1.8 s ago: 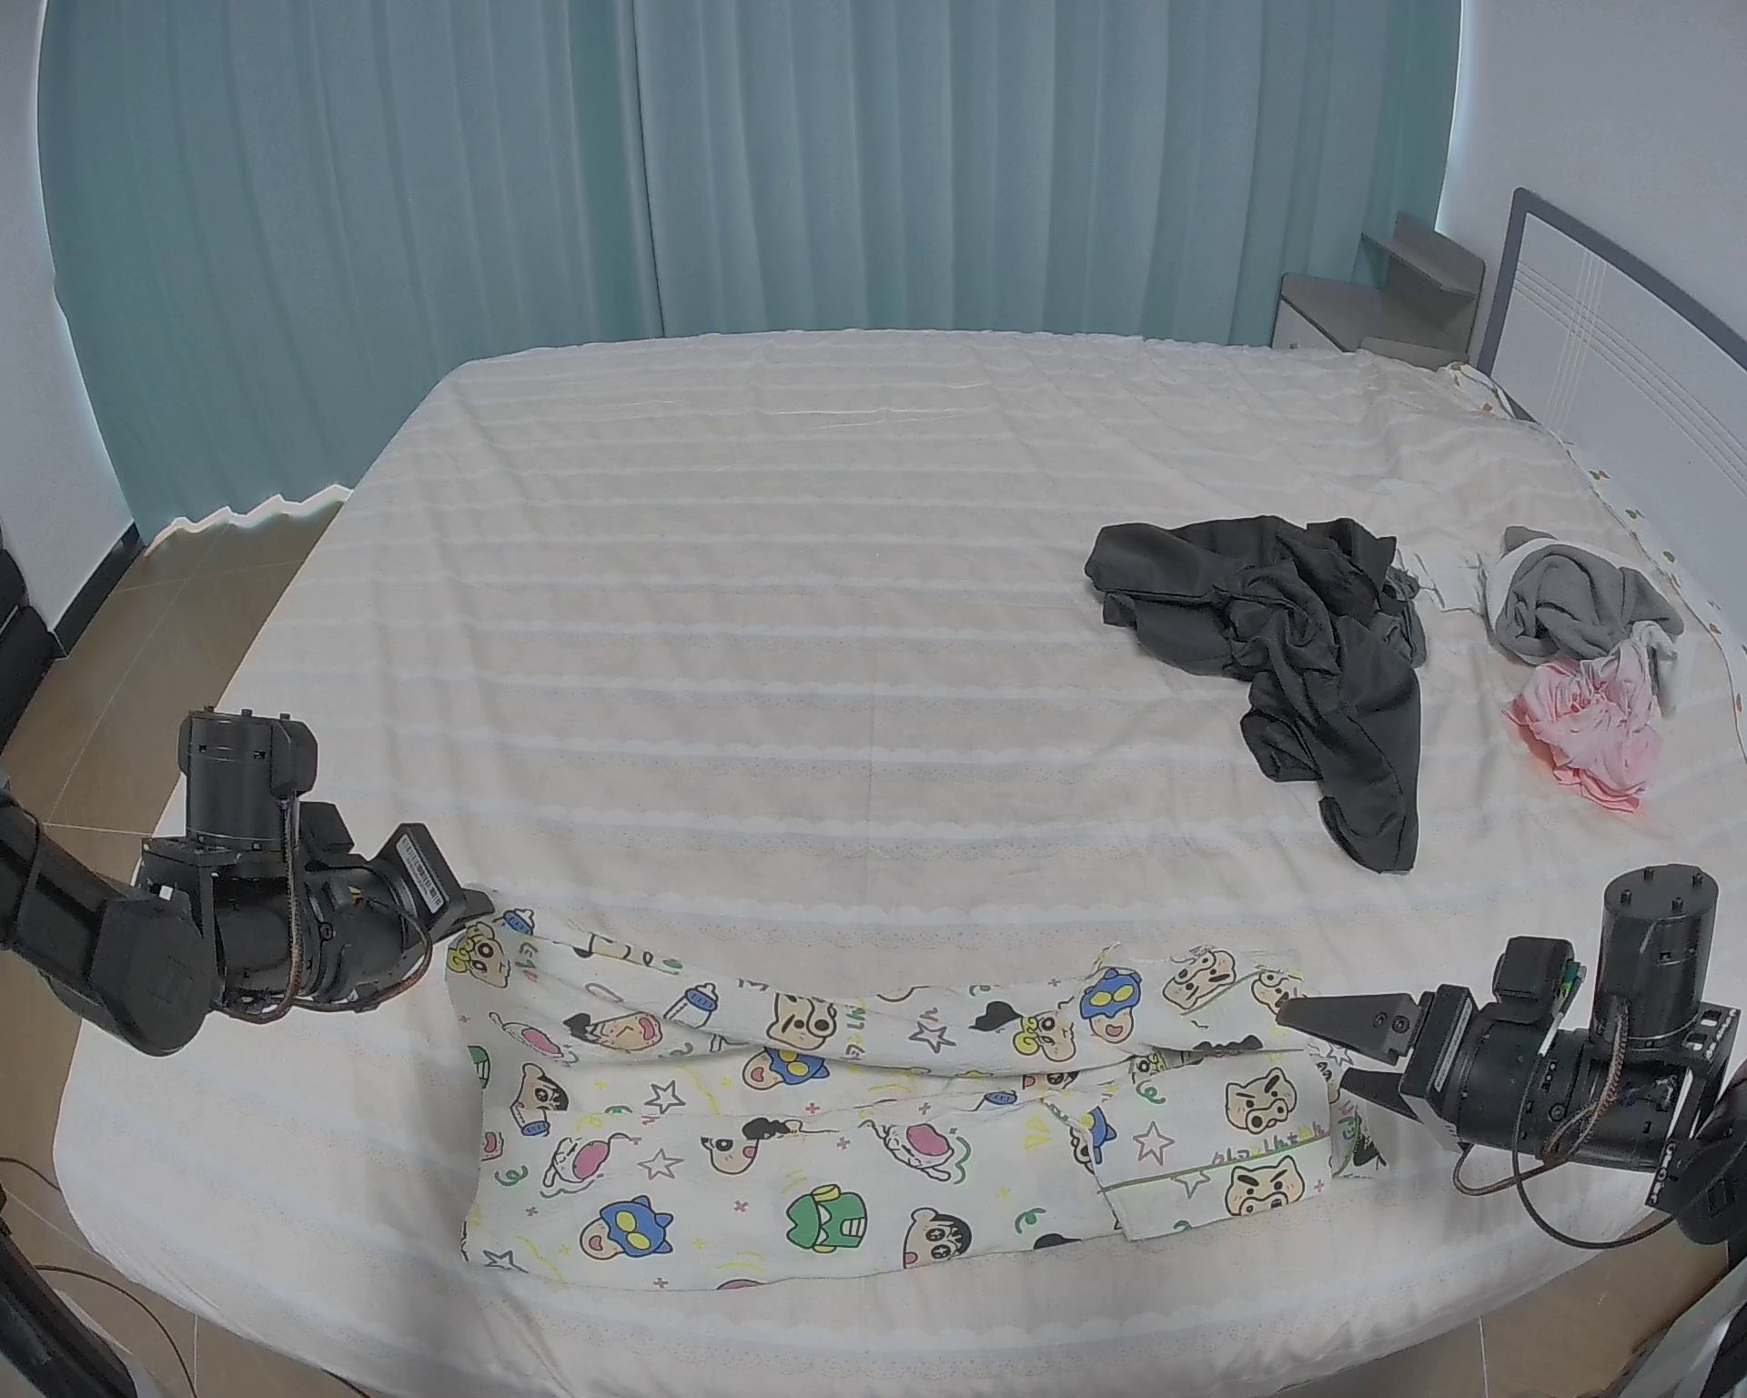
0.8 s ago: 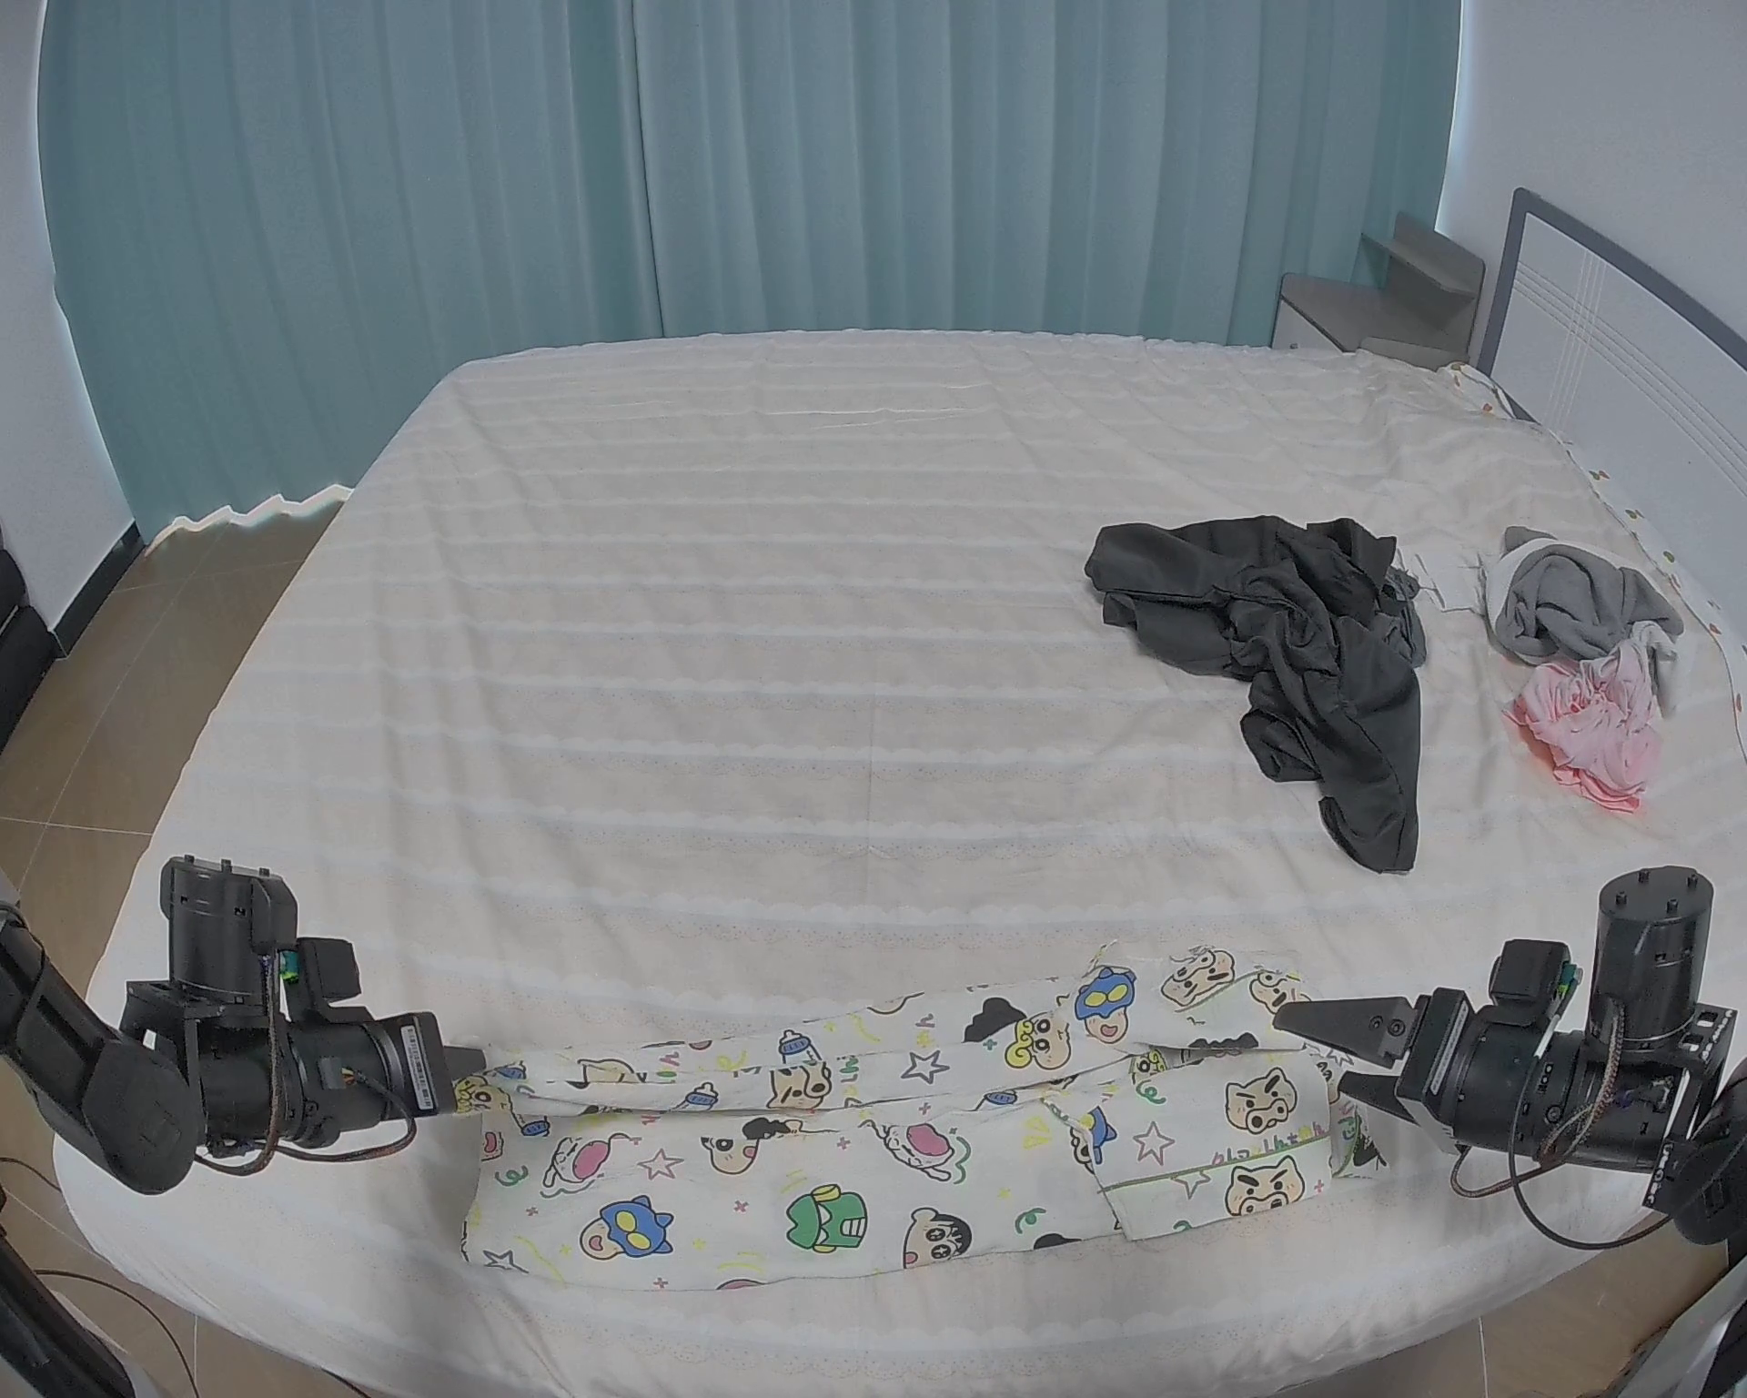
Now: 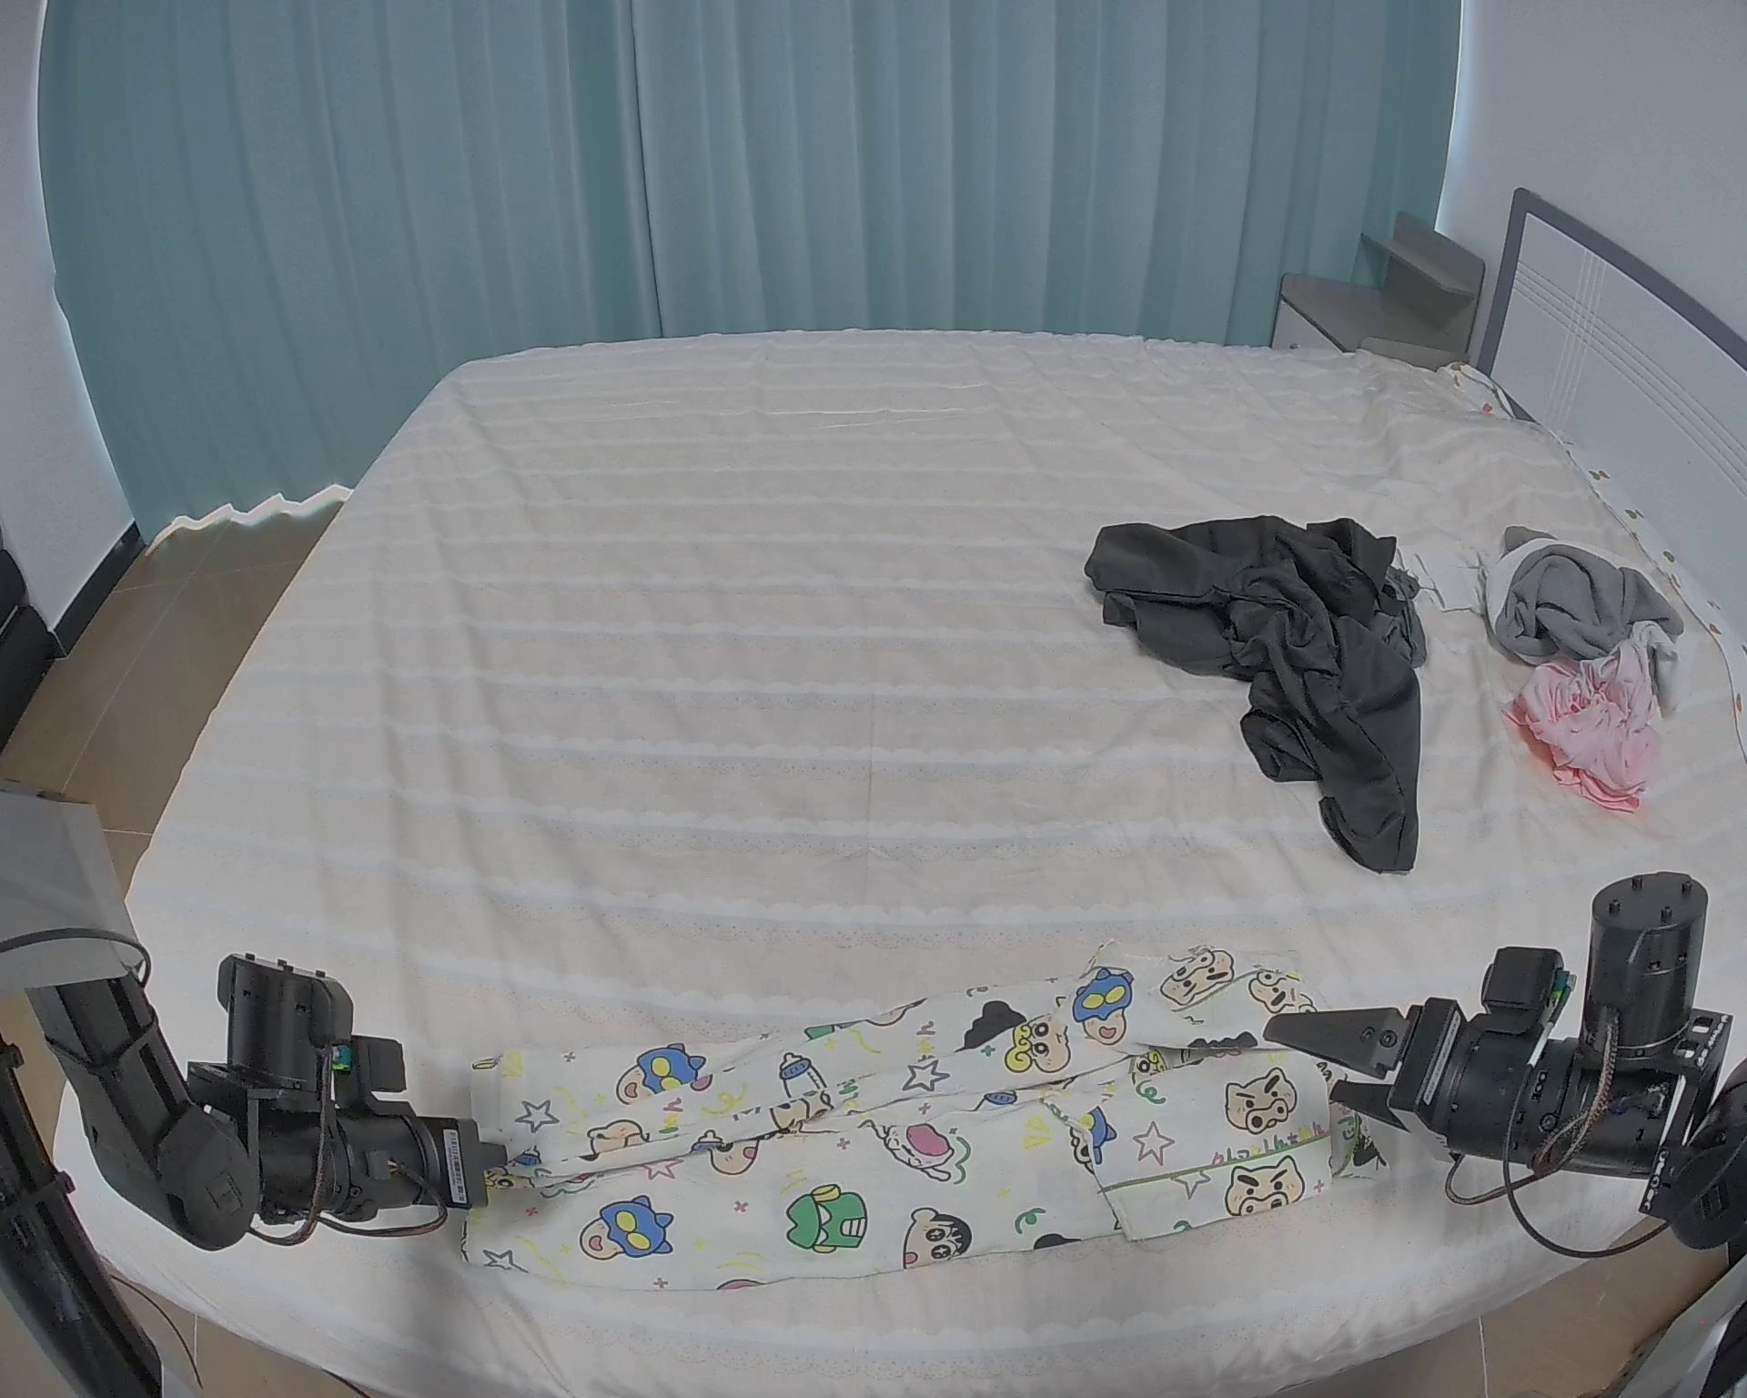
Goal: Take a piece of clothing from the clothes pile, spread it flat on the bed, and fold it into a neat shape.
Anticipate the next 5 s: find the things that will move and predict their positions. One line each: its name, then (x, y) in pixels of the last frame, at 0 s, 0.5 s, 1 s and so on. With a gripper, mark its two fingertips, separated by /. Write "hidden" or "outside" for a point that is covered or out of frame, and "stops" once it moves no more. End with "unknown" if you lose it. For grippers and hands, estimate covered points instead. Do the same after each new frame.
white cartoon-print shirt: (923, 1130) (923, 1130) (923, 1130) (920, 1130) (918, 1130) (879, 1129) (815, 1126) (641, 1114) (578, 1100) (625, 1100) (700, 1103)
robot's left gripper: (493, 1147)/(500, 1147) (429, 1168)/(535, 1169) (465, 1150)/(569, 1141) (499, 1178)/(577, 1172) (528, 1170)/(534, 1169) (477, 1147)/(483, 1145) (376, 1105)/(381, 1102) (184, 1019)/(185, 1014) (115, 941)/(116, 936) (313, 949)/(317, 945) (622, 984)/(630, 981)

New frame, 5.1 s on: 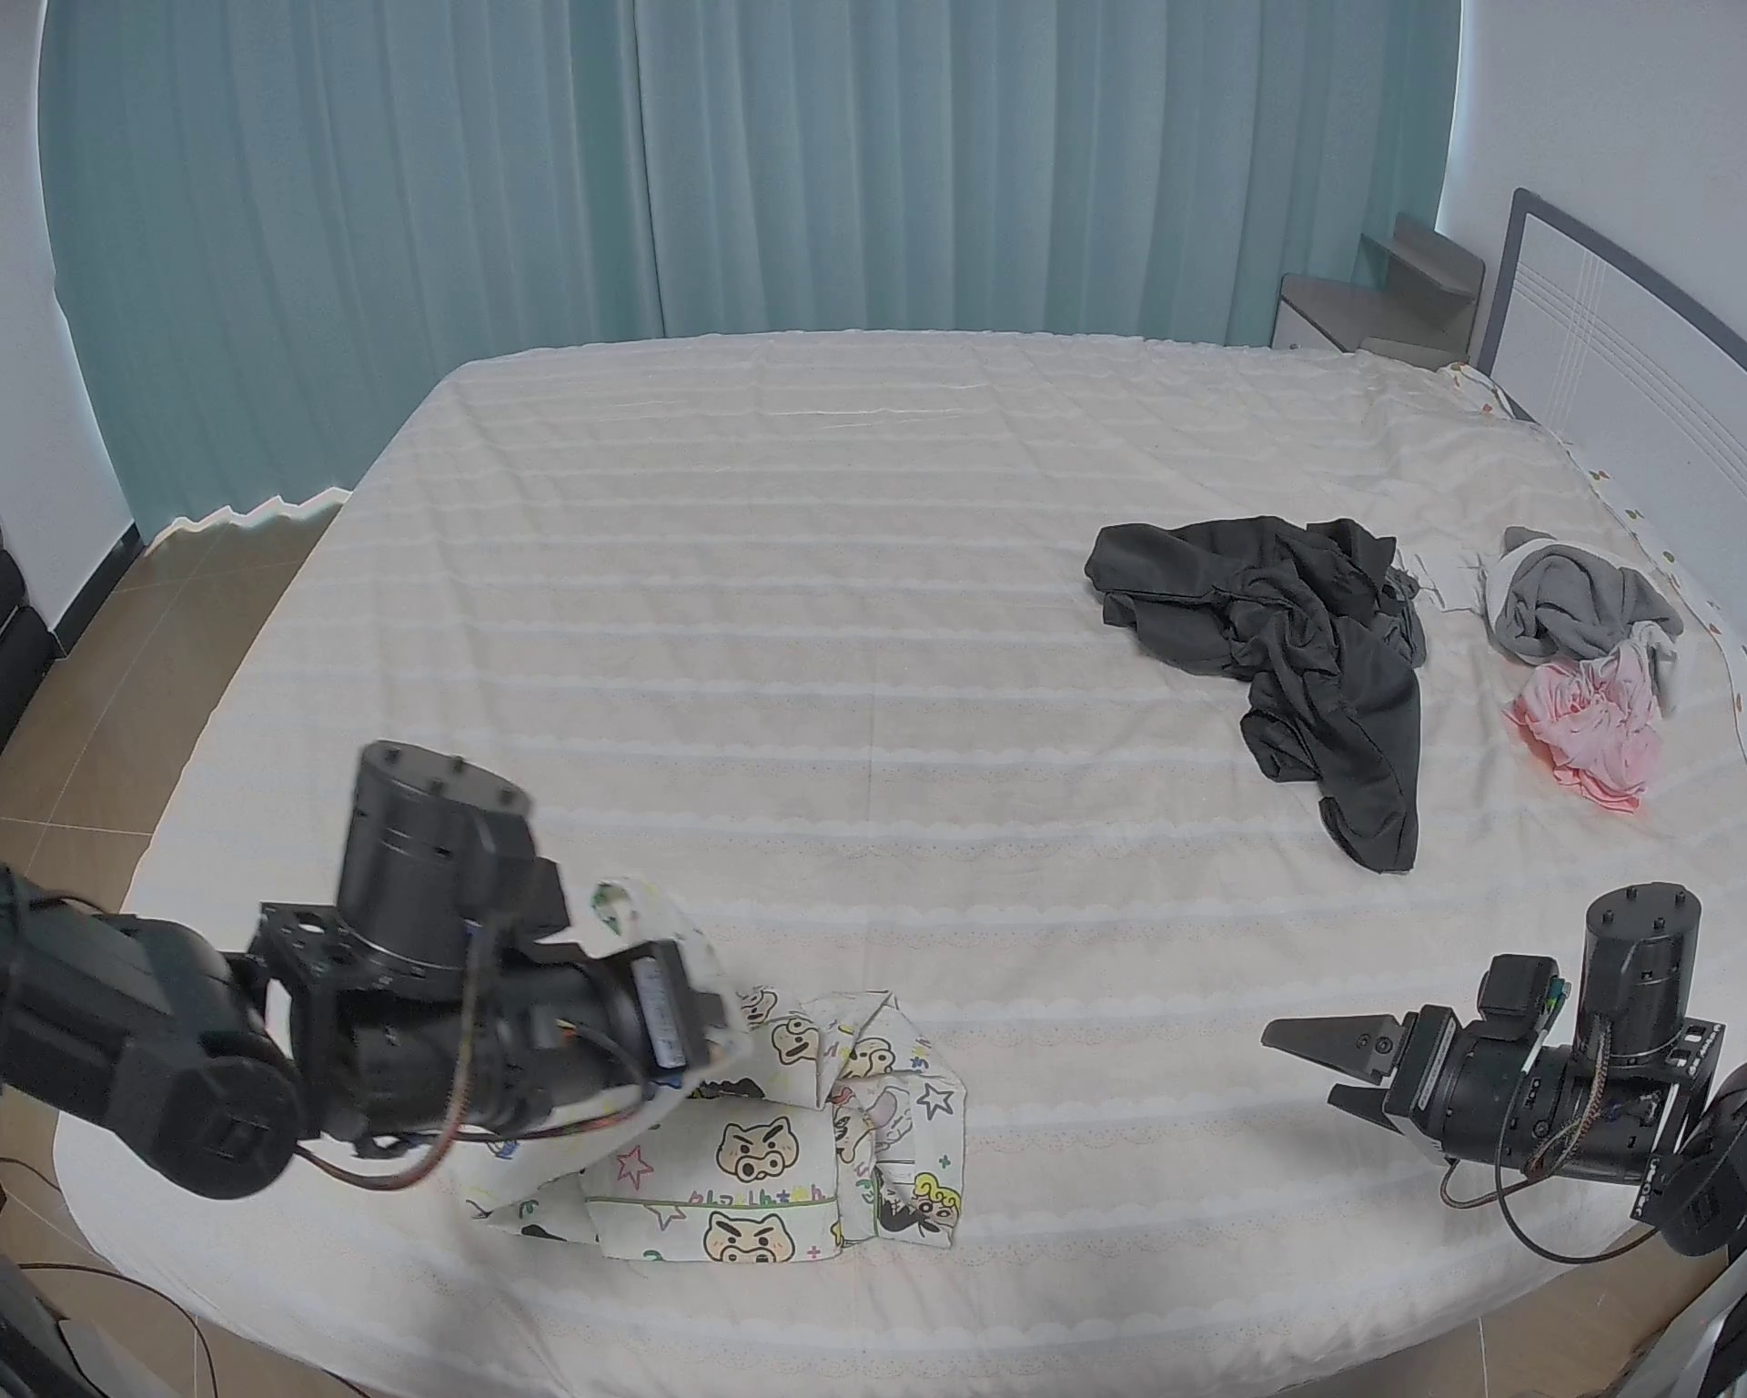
white cartoon-print shirt: (715, 1103) (729, 1111) (748, 1114) stops
robot's left gripper: (700, 1003)/(709, 1000) (858, 1036)/(871, 1033) (773, 1052)/(922, 1005) (617, 990)/(757, 920) (624, 1123)/(766, 1089) (711, 1095)/(841, 1039) (731, 994)/(850, 927) (708, 954)/(823, 882) (677, 1092)/(810, 1036) (735, 1154)/(865, 1109) (715, 1206)/(848, 1164)
robot's right gripper: (1273, 1017)/(1334, 1077) (1269, 1021)/(1331, 1080) (1269, 1023)/(1331, 1082) (1268, 1024)/(1330, 1083) (1267, 1026)/(1330, 1084) (1266, 1028)/(1329, 1086) (1264, 1031)/(1328, 1089) (1262, 1033)/(1326, 1090) (1257, 1040)/(1322, 1095) stops

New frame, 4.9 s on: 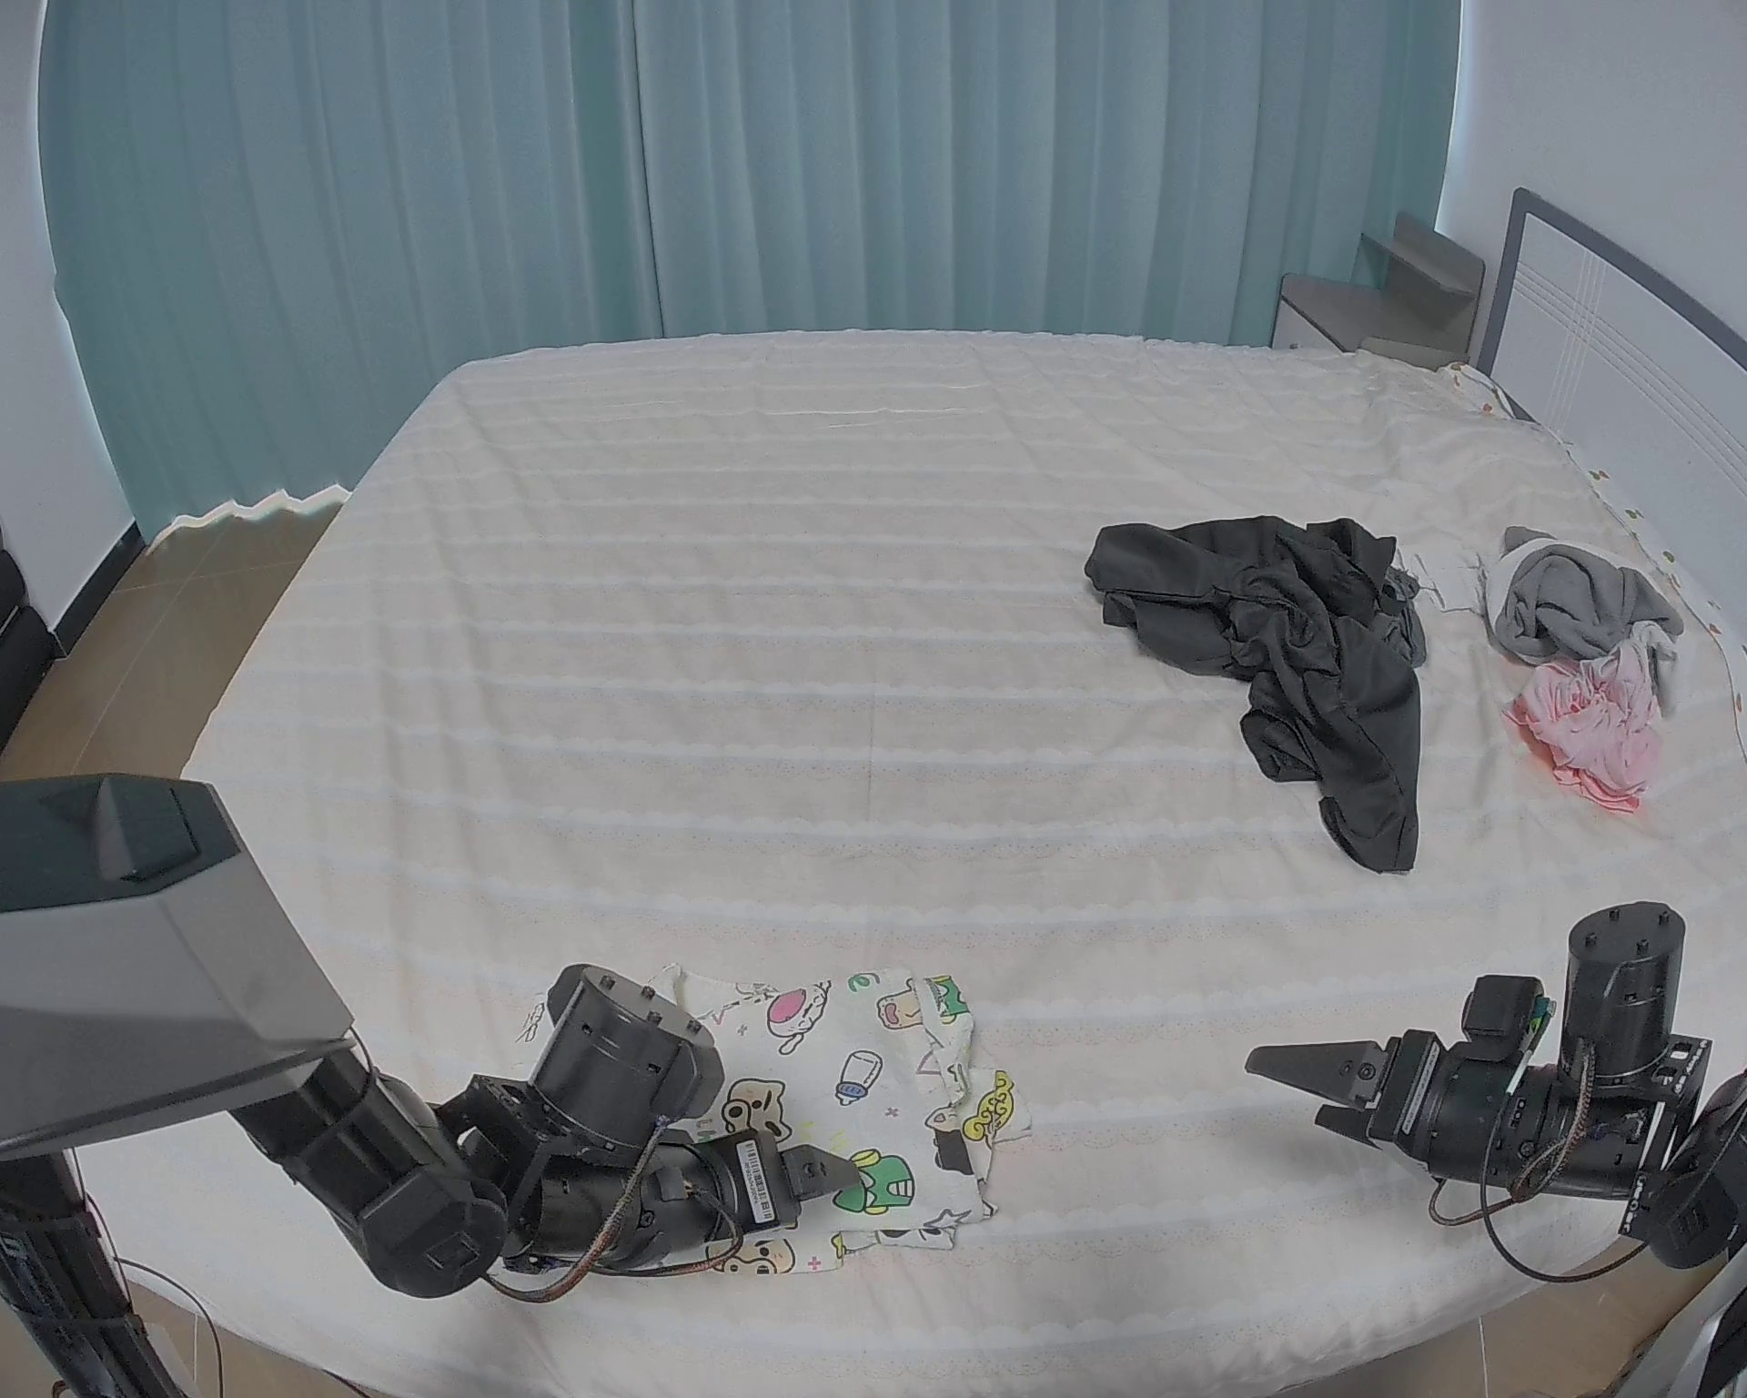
white cartoon-print shirt: (745, 1120) (745, 1120) (745, 1120) (745, 1120) (745, 1120) (747, 1122) (752, 1109) (782, 1101) (828, 1100) (848, 1118) (860, 1141)
robot's left gripper: (715, 1208)/(849, 1169) (660, 1138)/(786, 1079) (476, 1088)/(579, 1060) (497, 1111)/(586, 1085) (536, 1131)/(624, 1108) (578, 1116)/(661, 1082) (608, 1094)/(617, 1089) (643, 1070)/(652, 1065) (700, 1058)/(710, 1052) (740, 1063)/(750, 1058) (726, 1082)/(738, 1077)
robot's right gripper: (1256, 1045)/(1321, 1099) (1223, 1035)/(1293, 1082) (1052, 1019)/(1151, 1045) (950, 1088)/(1049, 1086) (903, 1108)/(994, 1100) (827, 1122)/(893, 1121) (843, 1076)/(849, 1078) (881, 1080)/(887, 1082) (925, 1079)/(931, 1081) (967, 1071)/(972, 1073) (978, 1110)/(985, 1111)

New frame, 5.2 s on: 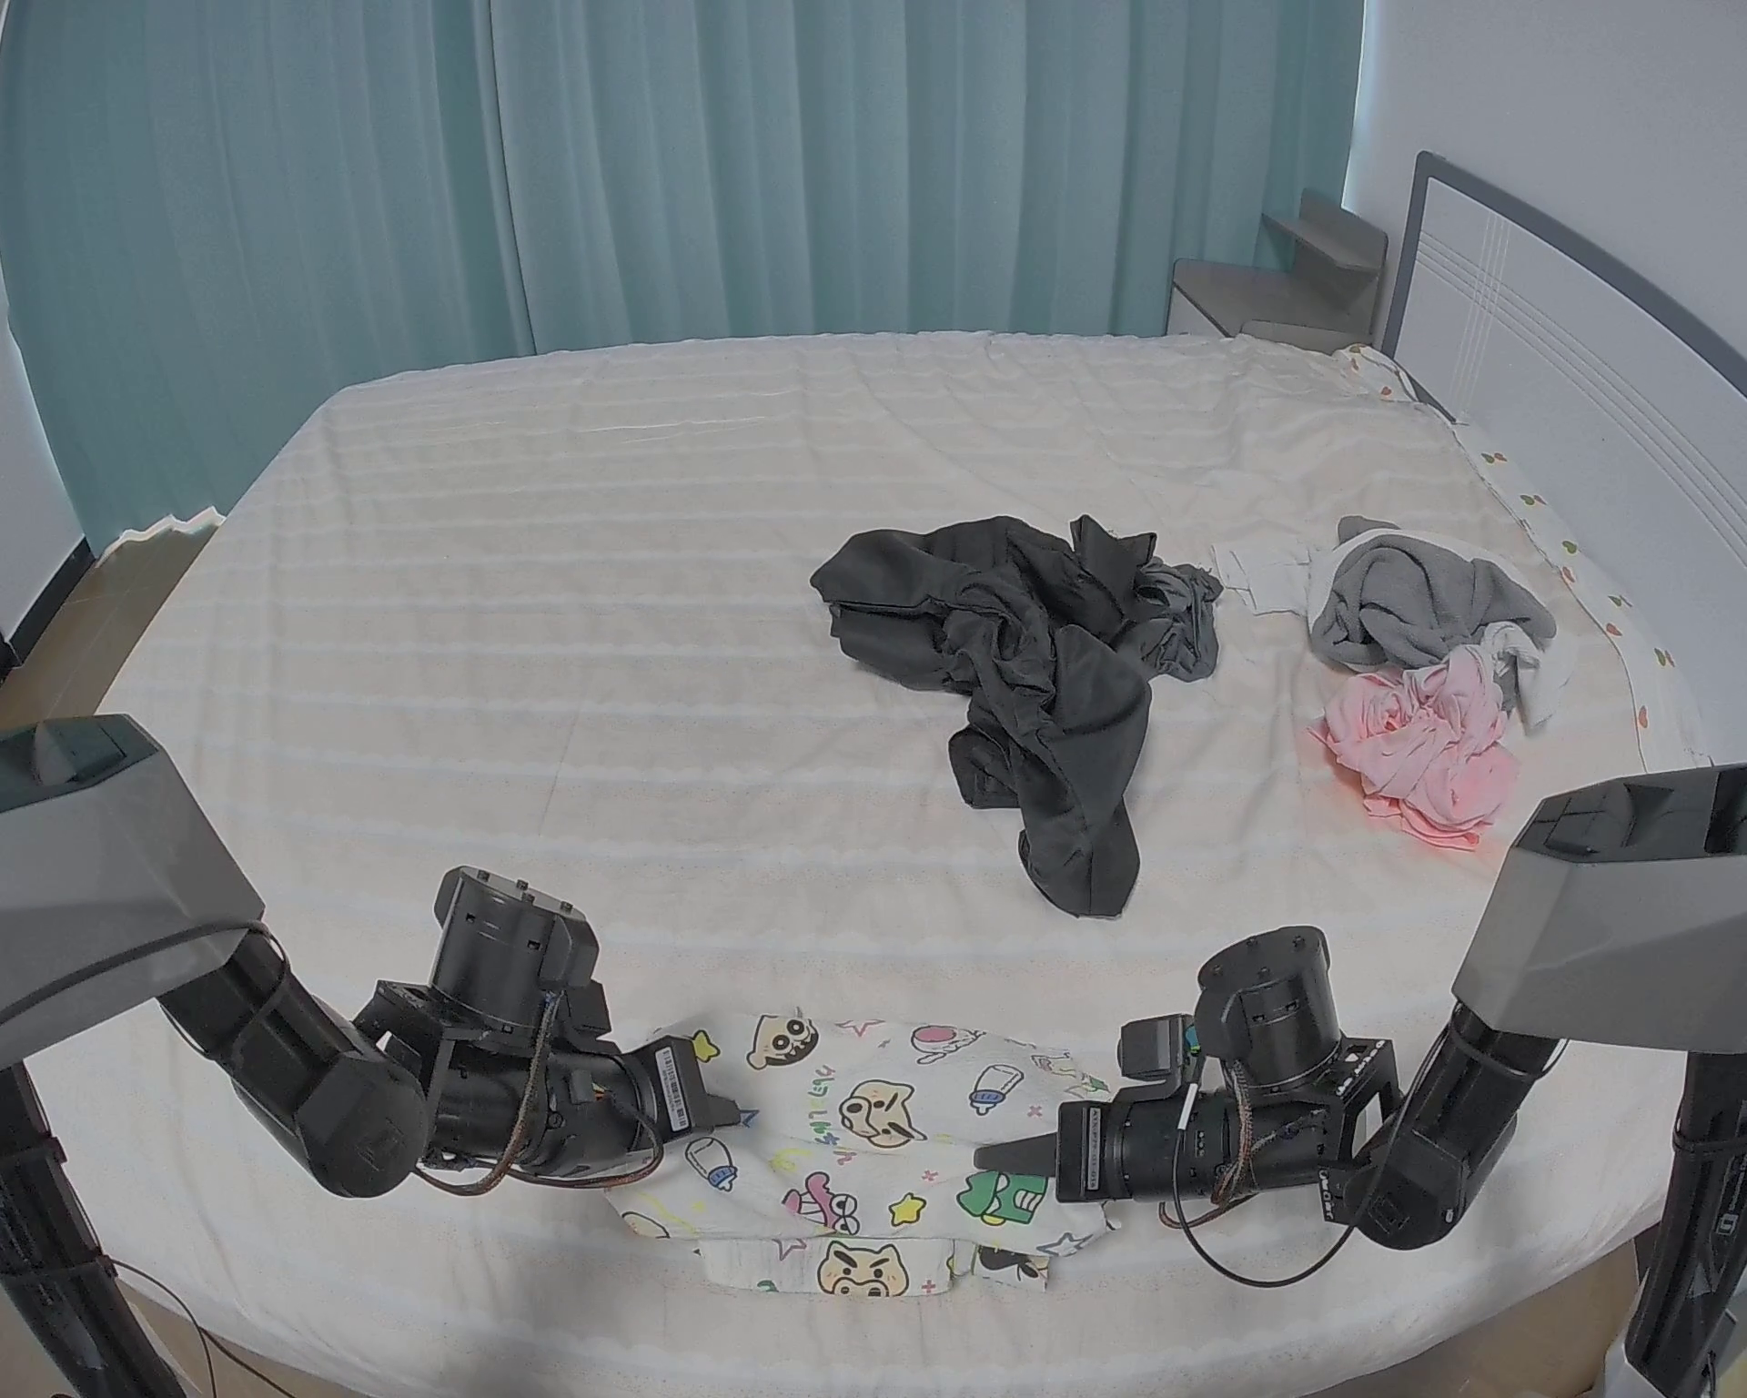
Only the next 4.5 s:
robot's left gripper: (719, 1109)/(730, 1105) (638, 1182)/(755, 1142) (589, 1220)/(712, 1193) (560, 1156)/(680, 1116) (609, 1119)/(733, 1080) (571, 1087)/(690, 1042) (412, 984)/(525, 908) (109, 996)/(195, 925) outside/(50, 1074) (141, 1189)/(269, 1294)
robot's right gripper: (977, 1142)/(984, 1142) (950, 1184)/(1050, 1179) (1032, 1218)/(1154, 1195) (1043, 1195)/(1170, 1170) (1071, 1120)/(1195, 1115) (1208, 1002)/(1314, 1019) (1471, 961)/(1562, 992) (1696, 1001)/outside (1672, 1136)/outside (1633, 1185)/(1733, 1102)

